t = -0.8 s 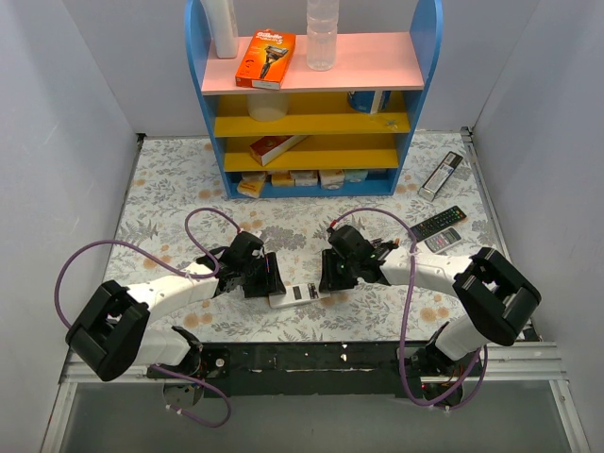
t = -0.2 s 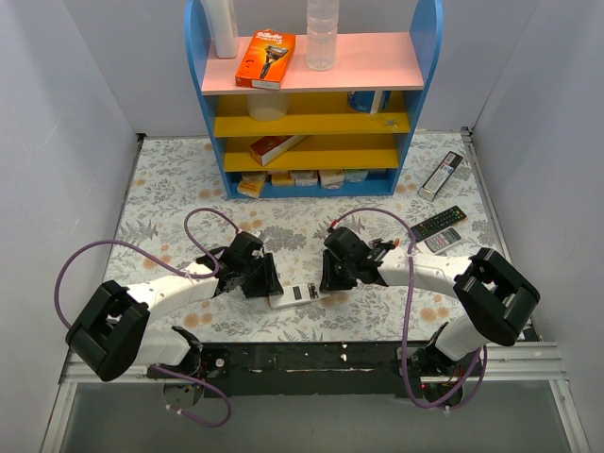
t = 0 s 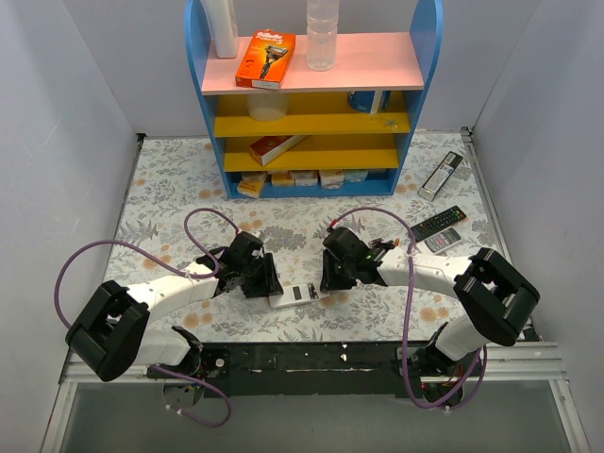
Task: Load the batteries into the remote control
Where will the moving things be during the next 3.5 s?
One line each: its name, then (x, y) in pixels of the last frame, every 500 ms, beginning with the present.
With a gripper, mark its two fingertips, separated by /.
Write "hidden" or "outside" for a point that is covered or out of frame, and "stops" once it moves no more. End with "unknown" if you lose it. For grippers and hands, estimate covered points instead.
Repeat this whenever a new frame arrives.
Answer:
robot's left gripper: (271, 294)/(282, 292) (271, 295)/(283, 292) (274, 297)/(284, 294) (275, 297)/(284, 295) (276, 298)/(284, 296) (275, 298)/(284, 296) (276, 299)/(284, 297) (261, 281)/(287, 275)
robot's right gripper: (320, 288)/(326, 288) (314, 291)/(320, 291) (313, 286)/(323, 286) (319, 288)/(327, 287) (321, 292)/(329, 291) (319, 292)/(326, 291) (316, 292)/(322, 291) (314, 274)/(338, 271)

